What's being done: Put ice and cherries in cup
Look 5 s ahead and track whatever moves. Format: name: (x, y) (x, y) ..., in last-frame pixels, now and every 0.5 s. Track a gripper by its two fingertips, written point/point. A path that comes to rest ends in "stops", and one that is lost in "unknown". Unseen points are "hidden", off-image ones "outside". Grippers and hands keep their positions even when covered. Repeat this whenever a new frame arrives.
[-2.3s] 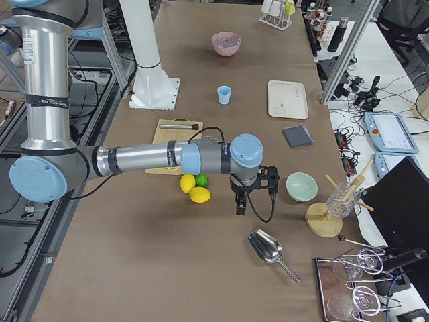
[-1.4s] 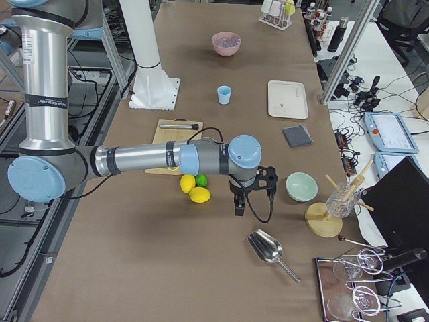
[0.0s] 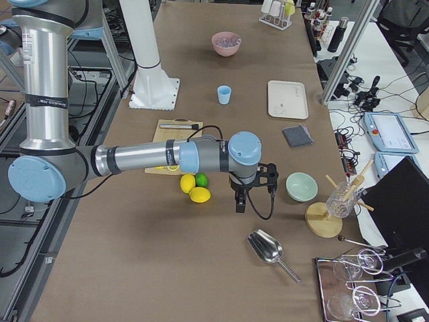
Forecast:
robot's left gripper: outside outside outside outside (252, 1)/(247, 5) (255, 12)/(253, 16) (250, 25)/(248, 31) (243, 33)/(241, 39) (239, 37)/(237, 43) stops

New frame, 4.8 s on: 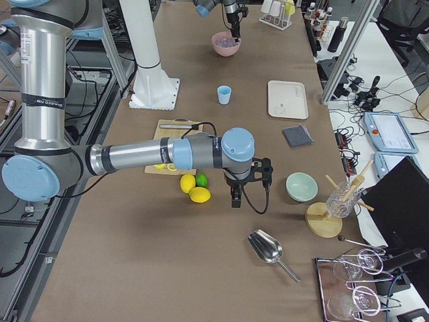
clear ice cube: (237, 43) (237, 43) (237, 43) (237, 43) (238, 43) (238, 42) (241, 38) (240, 40) (230, 63) (227, 73) (224, 80)
robot's left gripper: (239, 40)/(237, 44) (239, 40)/(237, 44) (239, 40)/(237, 44) (239, 40)/(237, 45) (238, 42)/(238, 44) (238, 40)/(237, 42) (240, 34)/(239, 36) (240, 44)/(240, 45) (229, 64)/(228, 65) (227, 76)/(226, 77) (224, 82)/(223, 84)

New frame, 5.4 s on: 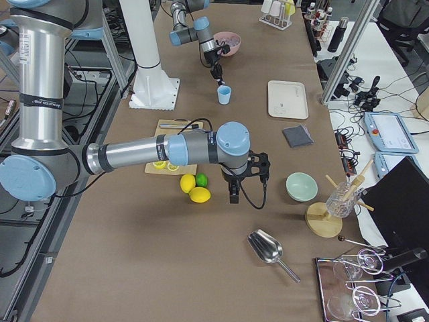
robot's left gripper: (222, 86)/(221, 87) (223, 88)/(222, 89) (224, 82)/(221, 86) (228, 65)/(224, 69) (236, 41)/(234, 46) (236, 28)/(236, 34) (234, 23)/(237, 29) (229, 29)/(232, 34) (224, 38)/(227, 43) (224, 40)/(226, 45) (223, 41)/(226, 45)
robot's right gripper: (235, 176)/(235, 199) (234, 176)/(234, 199) (234, 176)/(234, 199) (233, 175)/(233, 199) (232, 169)/(232, 192) (230, 163)/(231, 186) (233, 159)/(234, 183) (235, 157)/(237, 180) stops

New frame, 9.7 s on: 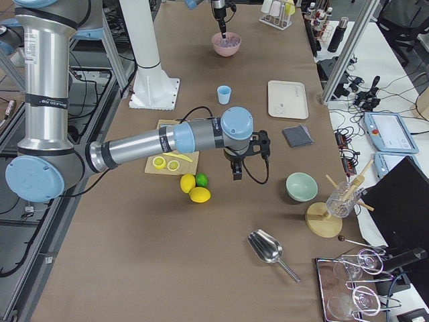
clear ice cube: (225, 39) (228, 48) (232, 56) (236, 65) (233, 72) (230, 80) (227, 85) hidden hidden hidden hidden
robot's left gripper: (223, 39)/(224, 41) (232, 35)/(233, 35) (240, 46)/(240, 46) (237, 64)/(237, 64) (228, 77)/(229, 77) (226, 83)/(227, 83) (226, 85)/(227, 86) (225, 79)/(226, 81) (239, 60)/(239, 64) (241, 39)/(240, 44) (234, 32)/(233, 38)

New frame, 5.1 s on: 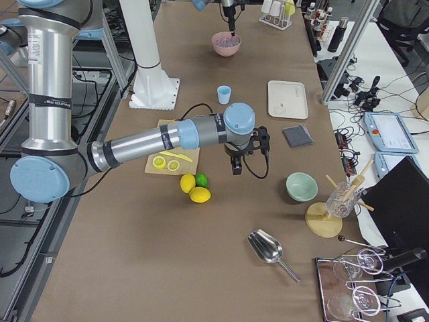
clear ice cube: (229, 46) (229, 46) (229, 46) (229, 46) (229, 46) (229, 46) (230, 46) (234, 38) (240, 29) (245, 25) (245, 37)
robot's left gripper: (234, 33)/(233, 39) (234, 37)/(233, 42) (231, 40)/(230, 45) (229, 43)/(228, 48) (229, 44)/(228, 48) (230, 45)/(229, 49) (230, 46)/(229, 48) (233, 40)/(232, 41) (239, 25)/(239, 26) (246, 24)/(246, 24) (245, 41)/(245, 42)

